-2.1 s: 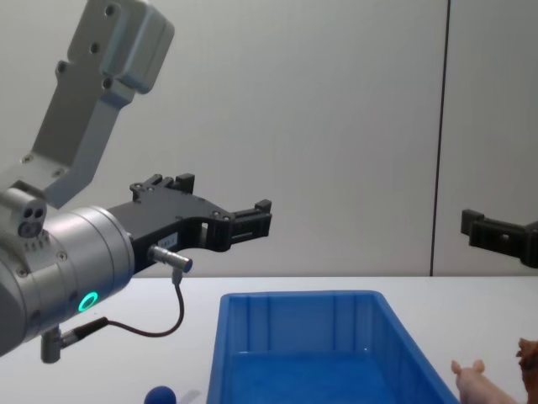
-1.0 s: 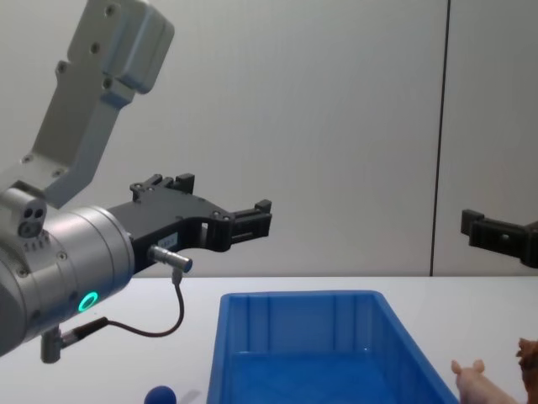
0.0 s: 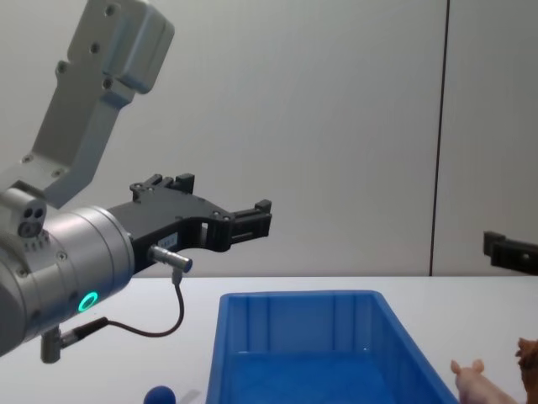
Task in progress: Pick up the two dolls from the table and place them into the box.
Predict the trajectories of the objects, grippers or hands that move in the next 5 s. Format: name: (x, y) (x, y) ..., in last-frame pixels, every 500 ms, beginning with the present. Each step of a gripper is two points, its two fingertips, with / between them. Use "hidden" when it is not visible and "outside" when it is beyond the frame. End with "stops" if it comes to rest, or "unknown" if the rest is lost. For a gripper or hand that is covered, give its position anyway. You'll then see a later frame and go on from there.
brown toy lion: (532, 376) (532, 376) (532, 376) (530, 376) (529, 376) (506, 332) (479, 277) (404, 305) (319, 373) (315, 376) (312, 380)
right gripper: (490, 243)/(536, 231) (509, 291)/(536, 275) (520, 319)/(536, 301) outside outside outside (464, 274)/(498, 263) (416, 274)/(456, 262) (359, 277)/(409, 262) (394, 291)/(459, 273) (429, 305)/(509, 285)

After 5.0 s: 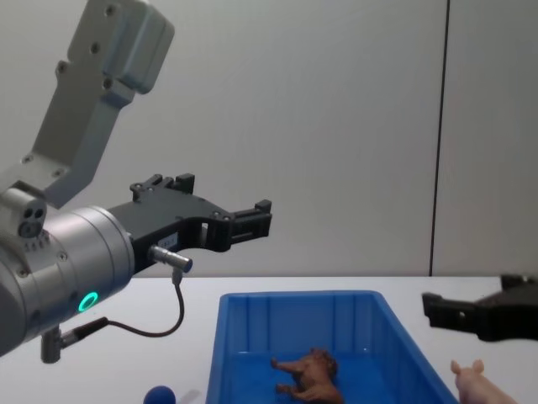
brown toy lion: (312, 380) (312, 380) (312, 380) (312, 380) (312, 380) (312, 380) (307, 379) (296, 377) stops
pink toy pig: (483, 392) (483, 392) (483, 392) (481, 379) (476, 347) (470, 314) (441, 322) (376, 389) (361, 402) stops
left gripper: (187, 183)/(265, 210) (187, 183)/(265, 210) (187, 183)/(265, 210) (187, 183)/(265, 210) (187, 183)/(265, 210) (187, 183)/(265, 210) (187, 183)/(265, 210) (187, 183)/(265, 210) (187, 183)/(265, 210) (187, 183)/(265, 210) (179, 190)/(257, 217)
right gripper: (429, 305)/(509, 285) (454, 350)/(532, 330) (477, 388)/(536, 374) (489, 392)/(529, 384) (477, 361)/(516, 352) (465, 330)/(504, 320) (430, 300)/(472, 289) (358, 272)/(412, 259) (356, 268)/(430, 251) (412, 266)/(492, 252) (438, 267)/(522, 253)

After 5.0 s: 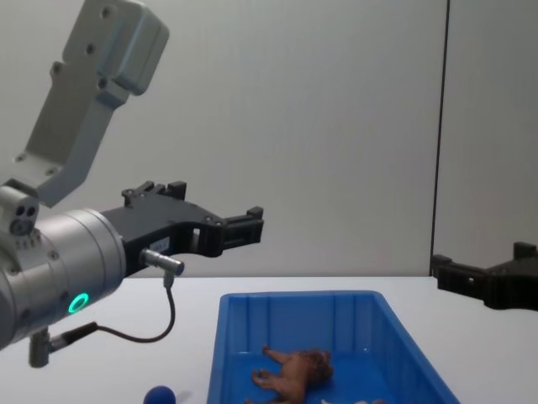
rounded blue toy: (160, 401) (160, 401) (160, 401) (160, 401) (160, 401) (160, 401) (162, 399) (173, 376) (204, 304) (266, 265) (370, 383)
left gripper: (179, 190)/(257, 217) (158, 228)/(235, 255) (137, 266)/(212, 292) (123, 307)/(196, 333) (117, 340)/(190, 367) (128, 368)/(187, 388) (146, 388)/(184, 399) (158, 359)/(184, 367) (188, 278)/(215, 285) (245, 210)/(278, 219) (266, 179)/(330, 193)
right gripper: (438, 267)/(522, 253) (443, 267)/(527, 253) (448, 267)/(532, 253) stops

